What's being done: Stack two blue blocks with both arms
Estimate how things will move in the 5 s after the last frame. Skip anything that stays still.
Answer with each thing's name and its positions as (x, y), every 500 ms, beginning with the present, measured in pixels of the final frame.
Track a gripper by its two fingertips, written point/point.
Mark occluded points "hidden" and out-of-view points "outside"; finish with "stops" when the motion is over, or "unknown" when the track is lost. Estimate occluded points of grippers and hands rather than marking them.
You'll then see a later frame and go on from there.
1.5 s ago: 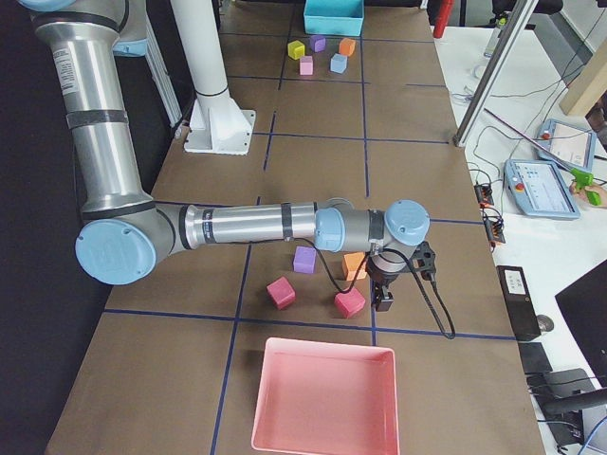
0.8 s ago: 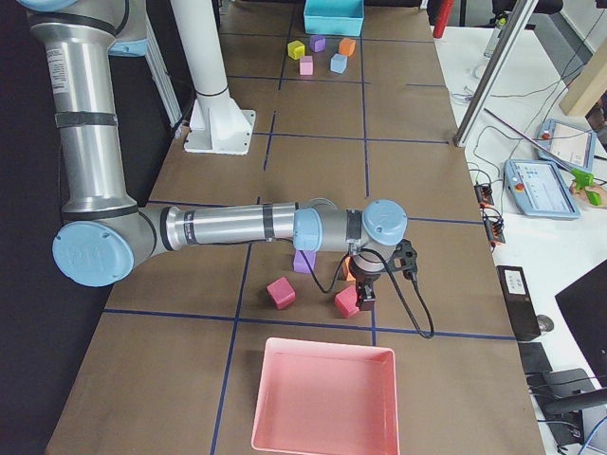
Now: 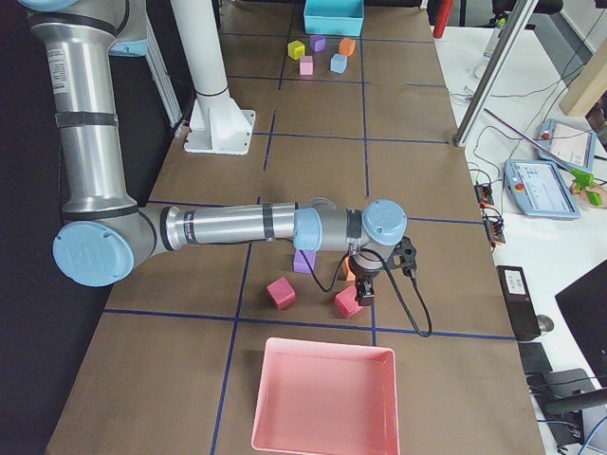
light blue block: hidden hidden hidden (345, 226) (345, 226) (345, 226) (345, 226) (345, 194) (344, 157) (342, 133) (338, 132)
robot's right gripper: (354, 264)/(360, 296) (357, 239)/(362, 267) (359, 211)/(365, 235) (350, 209)/(357, 231) (343, 210)/(351, 230) (339, 214)/(348, 232) (341, 219)/(347, 232) (350, 180)/(354, 191) (348, 132)/(347, 143) (340, 127)/(339, 136) (335, 126)/(334, 135)

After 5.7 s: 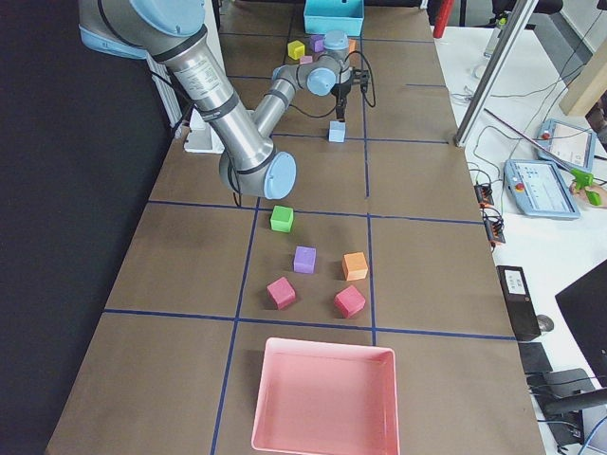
robot's left gripper: outside/(343, 4) (349, 25)/(341, 31) (348, 42)/(341, 49) (345, 50)/(338, 58) (342, 54)/(335, 62) (339, 60)/(333, 66) (343, 63)/(339, 68) (347, 77)/(346, 83) (339, 97)/(338, 104) (334, 110)/(332, 117) (335, 113)/(333, 121)
robot's right gripper: (346, 104)/(344, 122) (355, 122)/(353, 143) (355, 136)/(355, 157) (357, 142)/(357, 163) (357, 145)/(356, 166) (357, 147)/(356, 168) (358, 150)/(359, 171) (362, 154)/(363, 176) (359, 160)/(360, 181) (357, 162)/(358, 184) (357, 165)/(357, 186)

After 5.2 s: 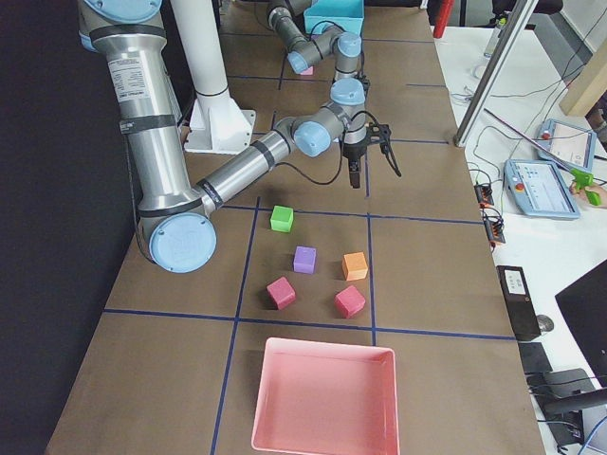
robot's left gripper: (335, 114)/(334, 122) (336, 115)/(334, 123) (336, 117)/(334, 124) (336, 117)/(334, 124) (336, 117)/(334, 124) (339, 104)/(336, 116) (351, 50)/(349, 60) (358, 12)/(353, 21) outside outside outside
robot's right gripper: (356, 165)/(356, 187) (356, 166)/(356, 188) (356, 168)/(356, 190) (356, 168)/(356, 190) (356, 169)/(356, 191) (357, 172)/(358, 194) (367, 178)/(367, 202) (383, 219)/(386, 248) (380, 257)/(386, 290) (375, 268)/(383, 302) (371, 273)/(380, 306)

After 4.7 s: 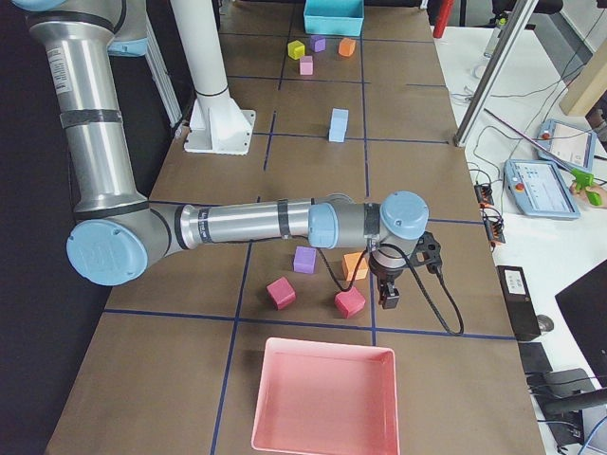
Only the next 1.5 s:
robot's right gripper: (374, 268)/(383, 302) (366, 278)/(374, 310) (359, 280)/(367, 312) (357, 282)/(366, 314)

